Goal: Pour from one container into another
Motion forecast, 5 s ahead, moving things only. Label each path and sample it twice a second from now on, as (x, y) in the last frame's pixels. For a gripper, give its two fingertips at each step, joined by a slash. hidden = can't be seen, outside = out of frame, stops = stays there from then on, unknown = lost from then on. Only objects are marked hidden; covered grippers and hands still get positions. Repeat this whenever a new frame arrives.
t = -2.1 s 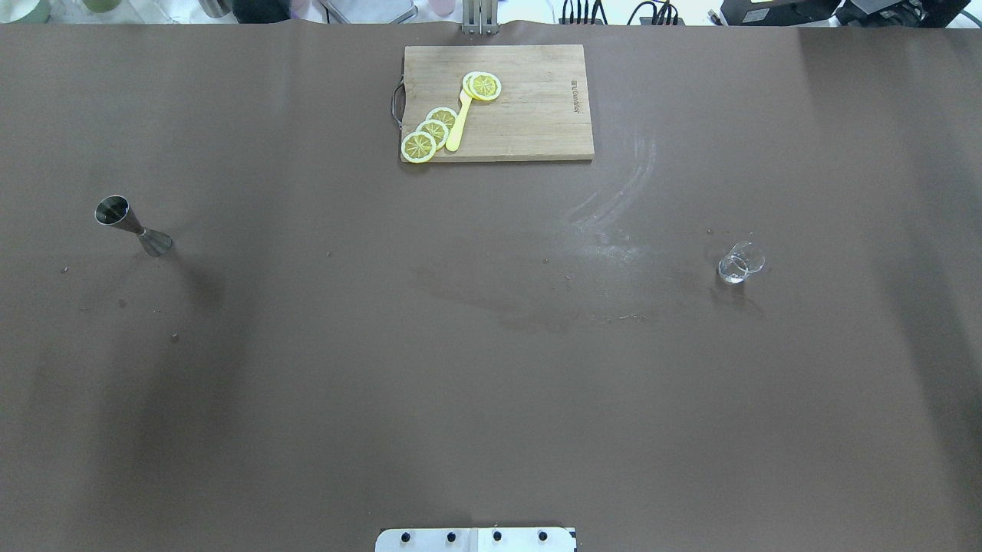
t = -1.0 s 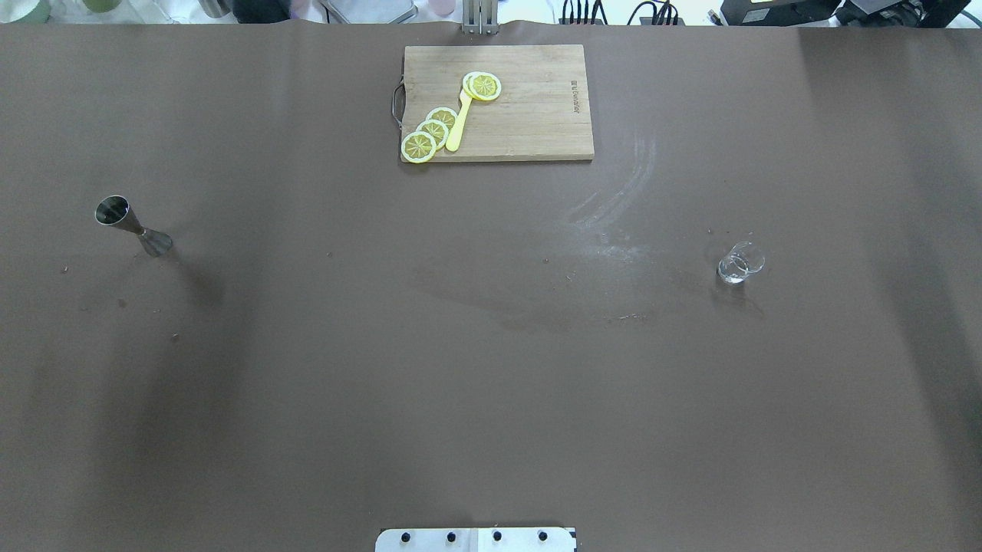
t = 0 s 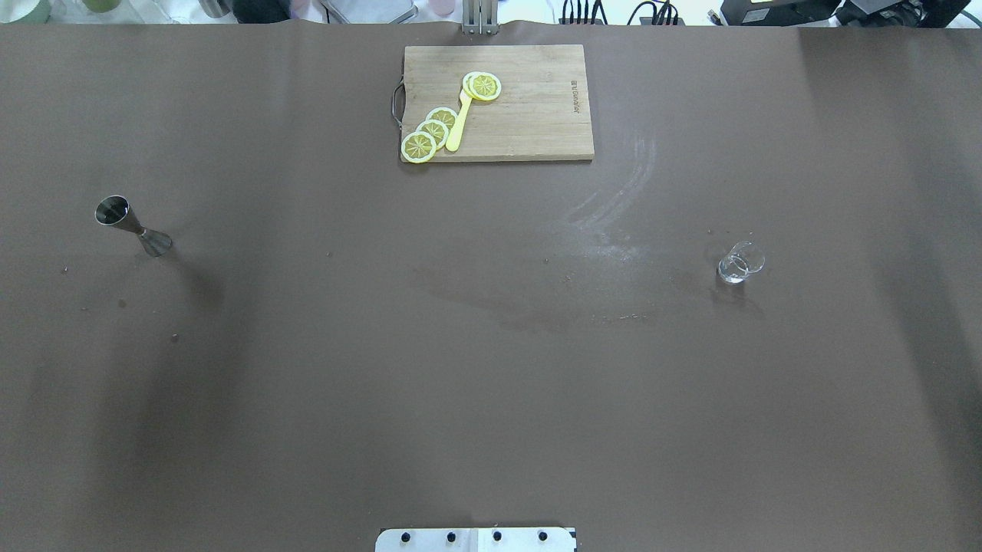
robot's right gripper: outside outside outside outside outside outside outside outside outside (921, 186)/(958, 170) (894, 200)/(920, 170)

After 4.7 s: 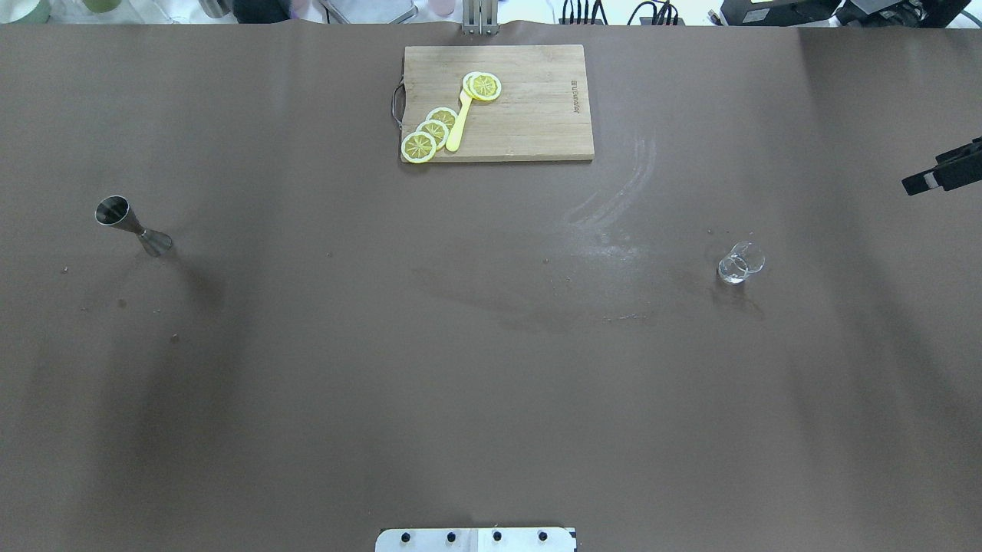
robot's left gripper: outside outside outside outside outside outside/(52, 233) (4, 277)/(64, 302) outside/(39, 341) outside/(34, 336) outside/(34, 299) (23, 279)/(86, 277)
robot's right gripper: (906, 188)/(938, 165) (894, 207)/(919, 176) (885, 221)/(907, 192) (881, 230)/(897, 195) (861, 226)/(871, 183) (856, 235)/(855, 180) (840, 260)/(830, 203) (817, 276)/(804, 222) (789, 269)/(776, 216) (769, 280)/(754, 228) (757, 285)/(742, 234)

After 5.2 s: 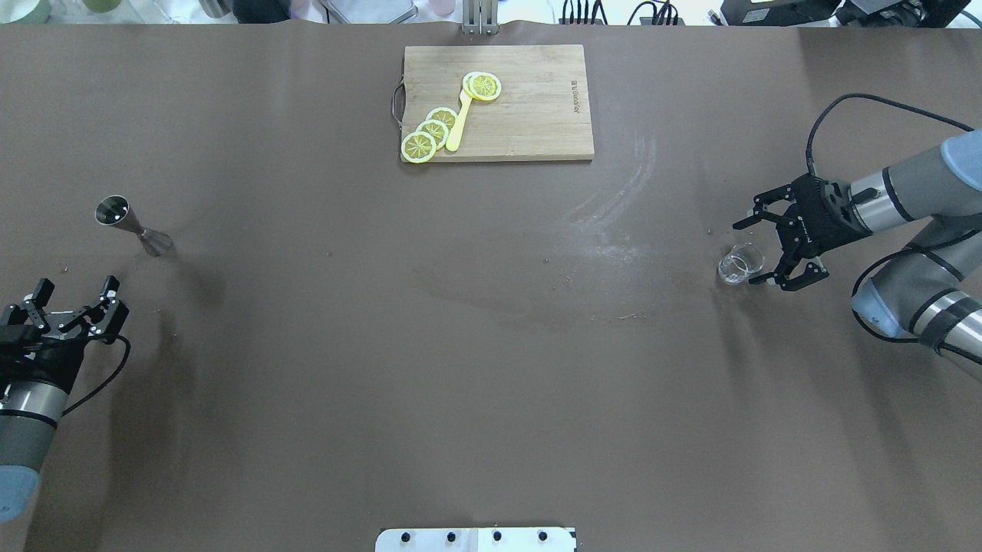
steel jigger: (133, 227) (133, 227) (133, 227) (133, 227) (133, 227) (133, 227) (133, 227) (133, 227) (133, 226) (145, 219) (212, 188)
small clear glass cup: (741, 262) (741, 262) (741, 259) (762, 237) (783, 212) (802, 170) (806, 129) (800, 117) (799, 109) (809, 113) (823, 108)
robot's left gripper: (52, 279)/(113, 277) (74, 266)/(127, 261) (79, 258)/(133, 253) (85, 246)/(147, 241) (94, 225)/(154, 219) (107, 215)/(156, 209) (124, 212)/(149, 208) (127, 214)/(152, 209) (131, 215)/(153, 211) (138, 213)/(151, 211) (197, 186)/(211, 185)
robot's right gripper: (751, 281)/(736, 231) (742, 280)/(728, 233) (739, 280)/(726, 240) (745, 265)/(737, 238) (777, 232)/(770, 204) (795, 193)/(789, 163) (799, 142)/(796, 111) (797, 131)/(796, 99) (785, 128)/(783, 96) (798, 138)/(795, 105) (812, 137)/(807, 103)

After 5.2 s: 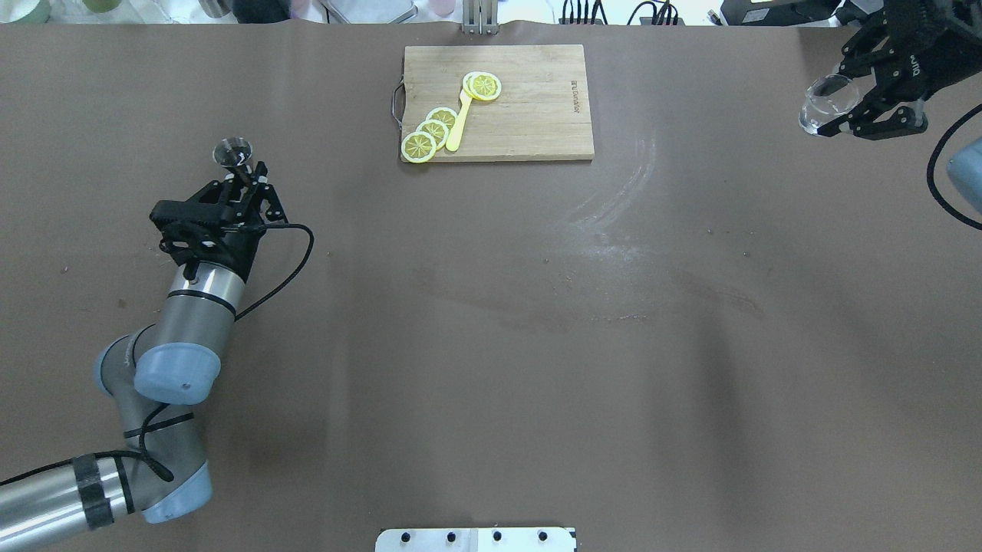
steel jigger: (245, 173) (346, 156) (425, 144) (460, 145) (495, 146) (533, 174) (551, 181) (549, 180) (548, 181) stops
small clear glass cup: (830, 106) (838, 101) (842, 94) (836, 82) (831, 69) (806, 72) (748, 94) (700, 102) (658, 97) (631, 96) (619, 103)
robot's left gripper: (249, 164)/(263, 165) (359, 137)/(373, 142) (426, 136)/(439, 144) (452, 143)/(464, 153) (493, 136)/(505, 146) (536, 167)/(549, 178) (552, 173)/(564, 184) stops
robot's right gripper: (818, 133)/(813, 98) (823, 125)/(818, 88) (837, 130)/(830, 92) (825, 112)/(818, 74) (822, 101)/(813, 63) (800, 105)/(790, 68) (741, 130)/(731, 95) (698, 138)/(690, 103) (658, 133)/(651, 97) (633, 132)/(625, 96) (631, 139)/(621, 103)

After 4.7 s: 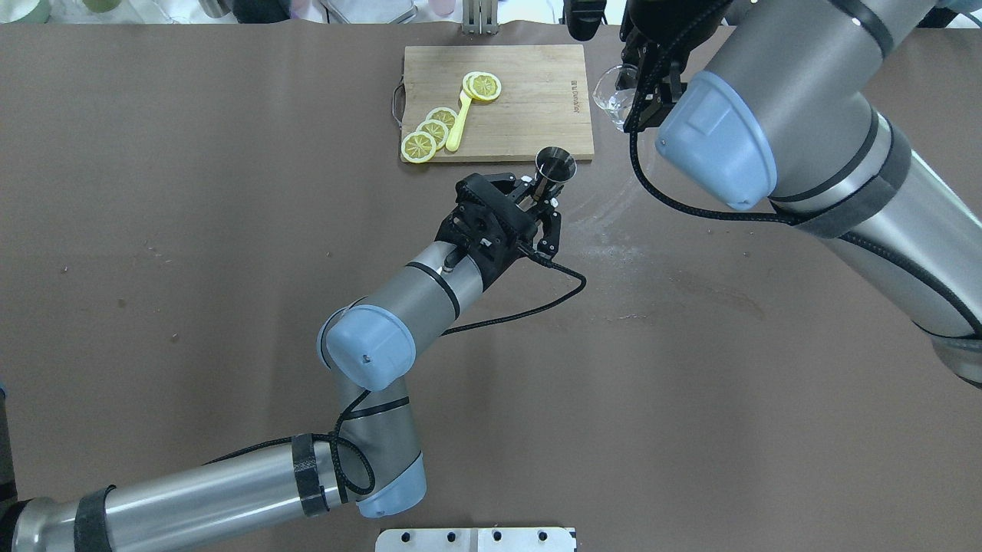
small clear glass cup: (621, 97) (617, 108) (607, 122) (597, 148) hidden hidden hidden hidden (605, 153) stops
robot's right gripper: (629, 135)/(621, 99) (631, 142)/(619, 106) (619, 164)/(606, 128) (618, 182)/(604, 147) (618, 186)/(603, 151) (607, 186)/(592, 152) (613, 185)/(597, 152) (619, 182)/(603, 150) stops

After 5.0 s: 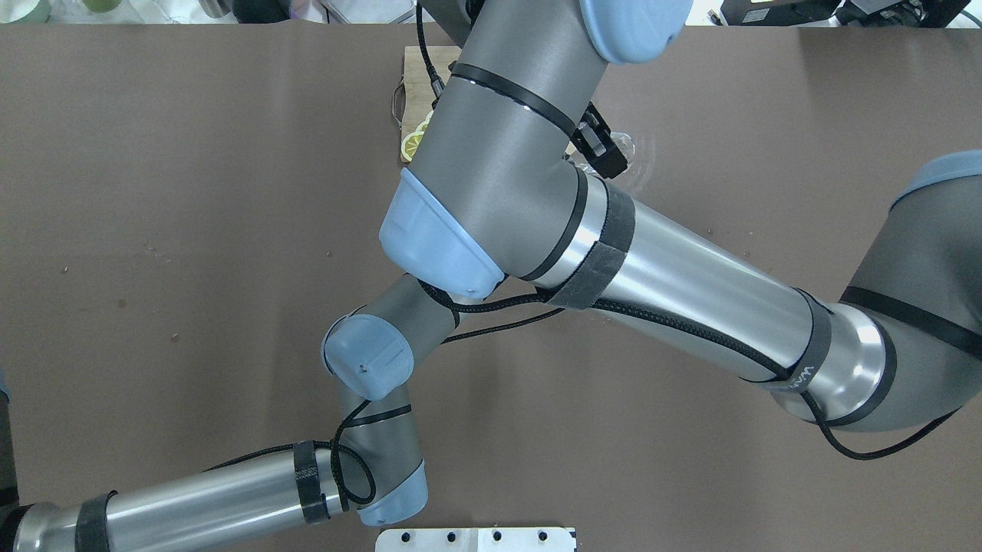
steel jigger: hidden hidden hidden hidden (535, 188) (493, 164) (359, 165) (248, 168) (178, 174) (134, 173) (130, 173)
small clear glass cup: (605, 155) (603, 153) hidden hidden hidden (699, 92) (714, 129) (729, 161) (743, 186) (750, 203) (750, 210)
robot's left gripper: (554, 180)/(566, 190) (554, 180)/(566, 190) (553, 180)/(566, 190) (553, 180)/(565, 190) (548, 182)/(560, 192) (498, 149)/(511, 159) (368, 129)/(380, 139) (248, 155)/(261, 163) (164, 186)/(177, 193) (143, 156)/(155, 163) (144, 168)/(157, 172)
robot's right gripper: (615, 177)/(595, 149) (615, 175)/(594, 148) (614, 161)/(593, 133) (602, 154)/(582, 125) (640, 121)/(620, 88) (710, 125)/(690, 90) (722, 166)/(706, 130) (721, 184)/(710, 148) (732, 208)/(725, 173) (741, 227)/(738, 194) (746, 238)/(745, 206)

